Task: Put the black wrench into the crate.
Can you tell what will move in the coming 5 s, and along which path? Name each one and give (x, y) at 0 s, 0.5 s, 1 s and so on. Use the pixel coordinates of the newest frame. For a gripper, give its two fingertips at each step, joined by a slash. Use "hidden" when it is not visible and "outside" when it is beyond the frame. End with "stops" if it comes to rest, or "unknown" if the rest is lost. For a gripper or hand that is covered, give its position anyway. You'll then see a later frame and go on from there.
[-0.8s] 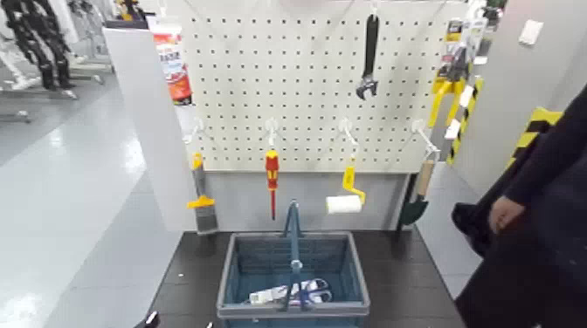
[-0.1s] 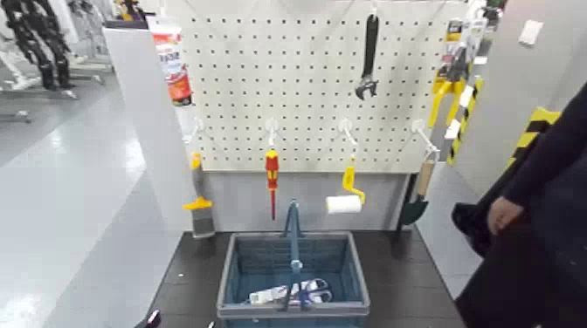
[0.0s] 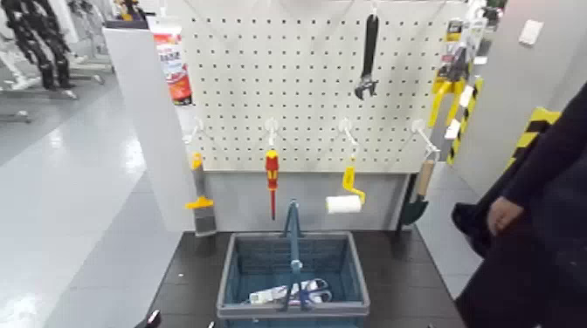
left gripper: (157, 312)/(212, 322) (158, 312)/(213, 322) (163, 308)/(217, 318) (172, 301)/(225, 313) (177, 298)/(230, 310) (182, 295)/(234, 308) (186, 292)/(238, 305) (190, 288)/(242, 302) (192, 287)/(244, 300) stops
right gripper: (378, 326)/(430, 326) (387, 317)/(442, 313) (393, 285)/(443, 279) (390, 244)/(437, 238) (387, 205)/(431, 198) (382, 169)/(424, 160) (375, 139)/(415, 129) (367, 109)/(406, 99) (359, 86)/(397, 76) (356, 65)/(385, 58) (357, 55)/(375, 52)

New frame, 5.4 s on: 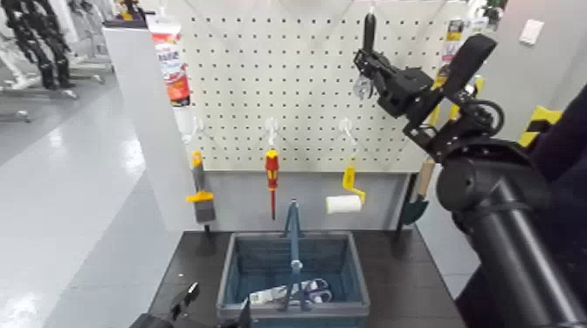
black adjustable wrench: (367, 58) (369, 54) (378, 41) (372, 67) (362, 109) (354, 167) (346, 210) (338, 235) (329, 256) (303, 292) (302, 293)
right gripper: (360, 53)/(368, 51) (361, 49)/(370, 47) (370, 36)/(380, 34) (365, 60)/(374, 59) (355, 102)/(365, 100) (348, 162)/(357, 160) (340, 204)/(349, 202) (333, 230)/(341, 228) (328, 248)/(339, 245) (324, 256)/(349, 251) (331, 251)/(365, 244)

